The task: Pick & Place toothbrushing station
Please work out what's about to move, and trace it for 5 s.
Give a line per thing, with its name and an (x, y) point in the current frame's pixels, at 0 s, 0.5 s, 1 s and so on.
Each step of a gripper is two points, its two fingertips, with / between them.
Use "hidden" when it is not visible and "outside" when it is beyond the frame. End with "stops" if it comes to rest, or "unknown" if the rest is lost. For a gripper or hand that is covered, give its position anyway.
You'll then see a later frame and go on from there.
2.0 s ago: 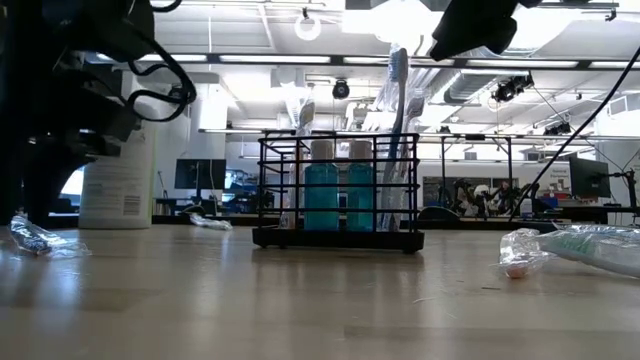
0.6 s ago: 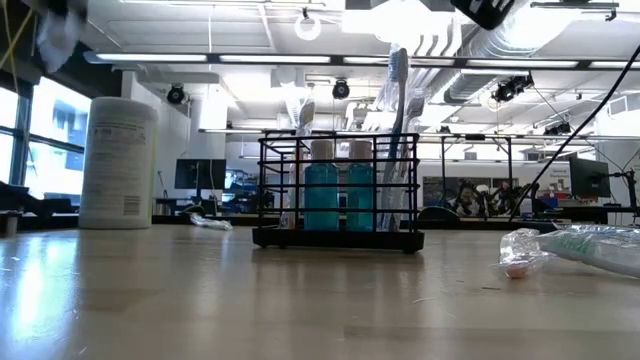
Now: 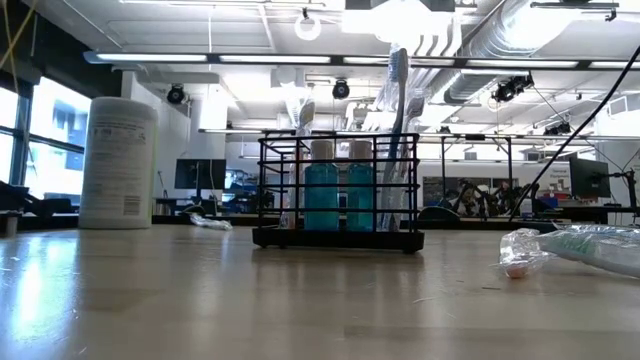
wrapped purple toothbrush: hidden hidden hidden hidden hidden hidden (366, 24) (396, 26) (404, 53) (403, 87) (401, 117)
robot's left gripper: outside outside outside outside outside outside outside (270, 1)/outside (286, 3)/outside (287, 76)/(281, 65) (287, 76)/(279, 59)
robot's right gripper: outside outside outside outside outside outside outside outside outside (395, 24)/(395, 25) (383, 59)/(383, 59)

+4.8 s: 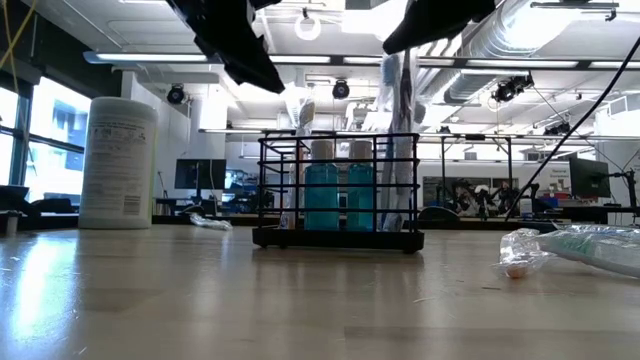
wrapped purple toothbrush: (403, 108) (398, 130) (397, 137) (401, 138) (405, 140) stops
robot's left gripper: (283, 91)/(277, 79) (288, 48)/(275, 26) (273, 27)/outside (271, 30)/(251, 2) (271, 31)/(251, 3) (266, 37)/(245, 9) (267, 37)/(248, 7) (268, 93)/(247, 62) (230, 17)/outside outside outside
robot's right gripper: (386, 50)/(386, 51) (375, 84)/(375, 85) (373, 91)/(374, 92) (376, 70)/(377, 83) outside/(394, 11) outside/(526, 30) outside/(636, 144) outside (636, 214)/(638, 229) (622, 220)/(638, 232) outside

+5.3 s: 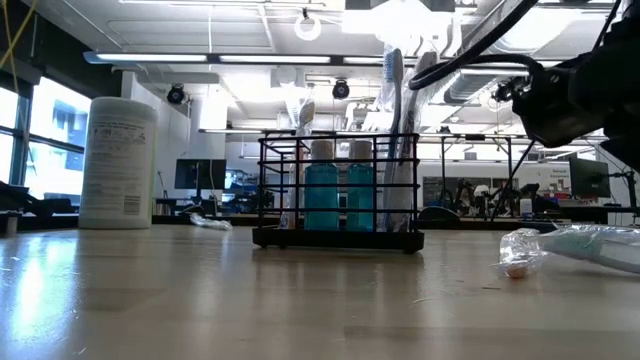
wrapped purple toothbrush: (407, 140) (407, 140) (407, 140) (407, 140) (407, 140) (407, 140) (407, 140) (407, 140) (407, 140) (407, 140) (415, 127)
wrapped green toothbrush: (612, 249) (612, 247) (606, 9) (525, 11) (448, 12) (417, 12) (405, 12) (368, 13) (305, 31) (282, 76) (285, 94)
robot's left gripper: outside outside outside outside outside outside outside outside outside (295, 44)/(295, 43) (297, 46)/(298, 45)
robot's right gripper: outside outside (562, 3)/(562, 3) outside outside outside outside outside outside outside outside

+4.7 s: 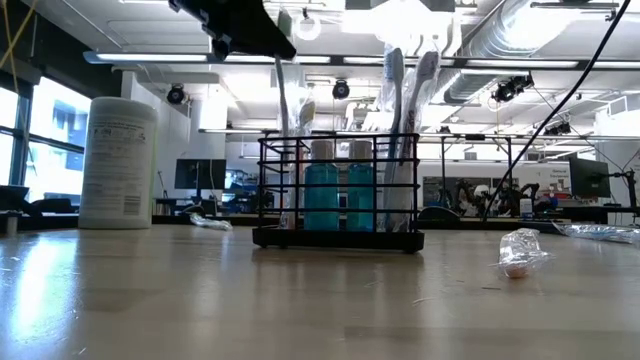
wrapped purple toothbrush: (407, 140) (420, 118) (416, 126) (412, 135) (409, 140) stops
wrapped green toothbrush: (284, 98) (286, 92) (274, 67) (261, 43) (257, 38) (265, 63) (272, 88) (276, 120) (281, 130) (286, 135) (291, 140)
robot's left gripper: (294, 53)/(294, 53) (299, 43)/(299, 42) (294, 37)/(295, 37) (276, 13)/(276, 13) outside (282, 1)/outside (286, 32)/(286, 31) (295, 73)/(295, 72) (305, 96)/(305, 96) (303, 111)/(304, 106) (303, 107)/(306, 93)

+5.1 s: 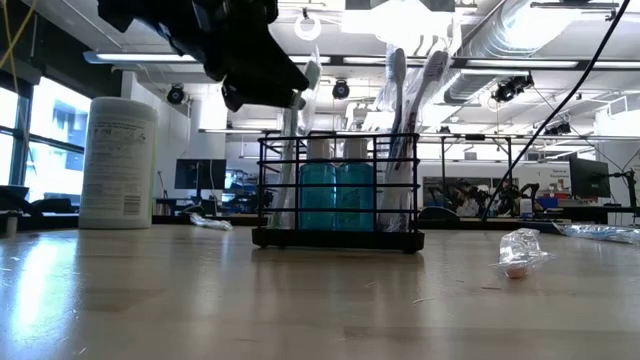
robot's left gripper: (304, 104)/(307, 87) (271, 76)/(271, 54) (96, 96)/(53, 58) outside outside outside outside outside outside outside outside

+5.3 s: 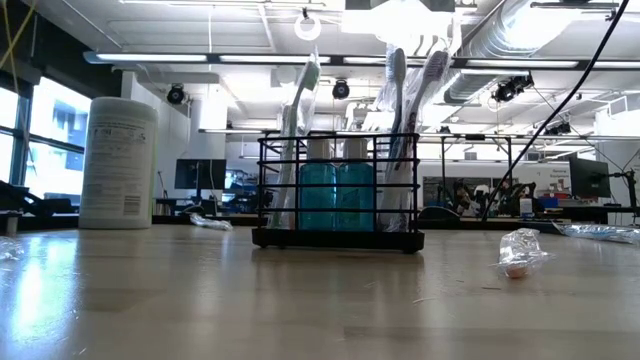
wrapped green toothbrush: (292, 141) (292, 141) (292, 141) (292, 141) (291, 141) (290, 142) (289, 142) (279, 144) (274, 145) (274, 143) (272, 138)
pale green toothbrush: hidden (109, 5) hidden hidden (268, 35) (278, 74) (288, 112) (292, 139) (294, 150) stops
robot's left gripper: outside outside outside outside (288, 14)/(288, 13) (307, 54)/(307, 53) (293, 76)/(292, 76) (299, 116)/(299, 115) (301, 125)/(299, 123) (302, 127)/(297, 121) (305, 123)/(293, 108)
robot's right gripper: outside outside outside outside outside outside/(399, 25) stops

